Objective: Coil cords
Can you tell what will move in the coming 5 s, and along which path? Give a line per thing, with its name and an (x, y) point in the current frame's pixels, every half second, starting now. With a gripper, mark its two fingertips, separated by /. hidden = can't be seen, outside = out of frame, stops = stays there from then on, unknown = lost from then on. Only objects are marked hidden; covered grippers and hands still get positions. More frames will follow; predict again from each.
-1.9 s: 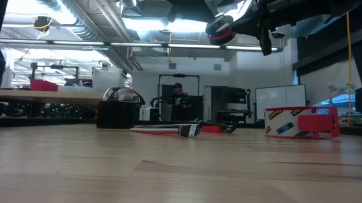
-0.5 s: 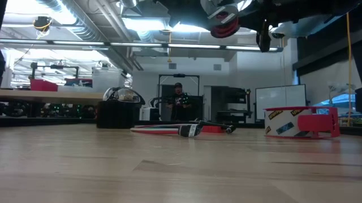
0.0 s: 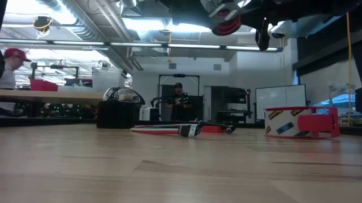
black spool: (226, 20) (225, 19) (208, 120) (187, 121) (186, 121) (183, 121) (178, 121) (174, 121) stops
red cord: (227, 26) (226, 25) (199, 101) (186, 102) (174, 107) (169, 112) (166, 116) (163, 118) stops
robot's left gripper: (215, 26)/(215, 26) (211, 24)/(211, 24) (211, 24)/(211, 24) (209, 28)/(209, 28) (182, 52)/(182, 52) (170, 69)/(170, 69) (153, 98)/(153, 98) (165, 97)/(165, 97) (169, 92)/(170, 92) (172, 91)/(173, 91) (172, 91)/(174, 91)
robot's right gripper: (227, 18)/(227, 18) (227, 17)/(227, 18) (228, 9)/(227, 13) (228, 11)/(228, 14) (227, 38)/(227, 41) (216, 59)/(216, 62) (217, 84)/(219, 86) (211, 86)/(213, 89) (192, 79)/(193, 82) (192, 86)/(194, 88) (188, 78)/(193, 86)

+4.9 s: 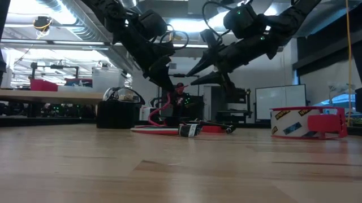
red cord: (162, 114) (164, 125) stops
robot's left gripper: (172, 91)/(173, 91) (170, 93)/(172, 93) (149, 106)/(151, 104) (153, 101)/(156, 97) (156, 94)/(160, 91) (104, 52)/(107, 49) (117, 67)/(119, 60) (130, 97)/(134, 91) (156, 116)/(161, 110) (162, 118)/(167, 112) (160, 122)/(165, 115)
robot's right gripper: (187, 77)/(191, 84) (191, 80)/(196, 88) (197, 89)/(203, 97) (197, 88)/(201, 96) (199, 89)/(204, 98) (200, 88)/(205, 96) (197, 84)/(202, 93) (193, 78)/(197, 87) (193, 78)/(197, 87) (193, 78)/(197, 87) (191, 74)/(195, 83)

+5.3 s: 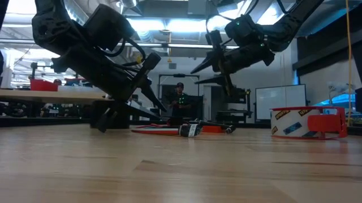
black spool: (175, 121) (177, 121) (180, 119) (183, 117) (186, 114) (193, 95) (184, 65) (173, 37) (169, 22) (171, 7) (171, 5)
red cord: (165, 125) (166, 125) (169, 124) (172, 123) (175, 122) (193, 113) (195, 103) (190, 93) (180, 85) (177, 79) (176, 79)
robot's left gripper: (159, 122)/(165, 116) (163, 122)/(168, 116) (168, 118)/(169, 118) (177, 106)/(177, 106) (179, 103)/(179, 103) (187, 81)/(187, 81) (185, 61)/(185, 61) (167, 27)/(167, 27) (162, 13)/(162, 13) outside outside
robot's right gripper: (191, 73)/(195, 82) (190, 70)/(193, 79) (190, 70)/(193, 79) (192, 74)/(195, 83) (201, 88)/(206, 96) (201, 86)/(205, 95) (206, 68)/(210, 76) (213, 51)/(216, 60) (213, 55)/(216, 63) (197, 57)/(200, 65) (192, 51)/(193, 60)

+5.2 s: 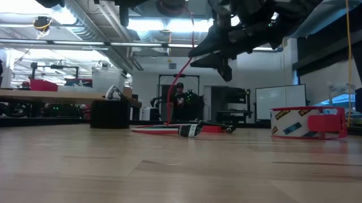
black spool: (171, 5) (171, 2) (171, 1) hidden hidden hidden hidden (167, 4) (162, 14) (157, 25) (157, 28)
red cord: (176, 78) (175, 78) (170, 74) (160, 69) (153, 65) (152, 65) (151, 65) (150, 66) (150, 67) stops
robot's left gripper: outside outside outside outside outside outside outside outside outside (151, 13)/(151, 13) (152, 17)/(152, 17)
robot's right gripper: (189, 56)/(191, 65) (185, 51)/(187, 59) (184, 48)/(185, 50) (176, 41)/(176, 43) (170, 23)/(170, 23) (167, 21)/(167, 22) (168, 38)/(168, 39) (168, 38)/(168, 38) (170, 45)/(170, 45) (169, 41)/(169, 42) (169, 42)/(169, 42)

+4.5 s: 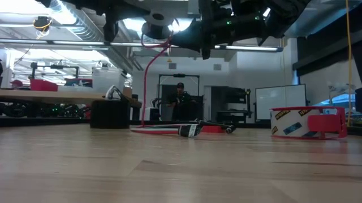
black spool: (157, 25) (157, 28) (161, 27) (158, 41) (151, 31) (137, 8) hidden hidden (125, 2) stops
red cord: (149, 68) (148, 69) (148, 69) (148, 73) (147, 72) (146, 70) (147, 63) (147, 58) (147, 56) (144, 62) (135, 65)
robot's left gripper: (151, 13)/(151, 13) (152, 17)/(152, 17) (155, 20)/(155, 20) (153, 30)/(153, 30) (149, 23)/(149, 23) outside outside outside outside outside outside
robot's right gripper: (169, 41)/(169, 42) (169, 42)/(169, 42) (169, 40)/(169, 41) (169, 39)/(169, 40) (170, 46)/(171, 47) (170, 45)/(171, 47) (168, 27)/(168, 31) (167, 13)/(167, 17) (158, 13)/(158, 17) (156, 19)/(157, 22) (151, 25)/(152, 28)

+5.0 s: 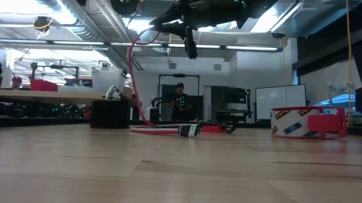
black spool: (124, 4) (124, 4) (124, 4) (125, 4) (135, 9) (157, 19) (162, 16) (160, 10) (160, 11) (161, 16) (163, 18)
red cord: (135, 65) (131, 69) (131, 70) (141, 91) (110, 112) (126, 116) stops
robot's left gripper: outside outside outside outside (127, 1)/(127, 1) (152, 11)/(152, 11) (153, 3)/(153, 3) outside outside (154, 5)/(154, 5) (156, 6)/(156, 6)
robot's right gripper: (151, 25)/(152, 28) (154, 29)/(159, 39) (154, 25)/(158, 37) outside/(178, 11) (221, 41)/(226, 50) (209, 40)/(212, 53) (212, 38)/(215, 52) (189, 13)/(192, 28) (179, 6)/(181, 23) (217, 12)/(221, 24) (275, 26)/(277, 35)

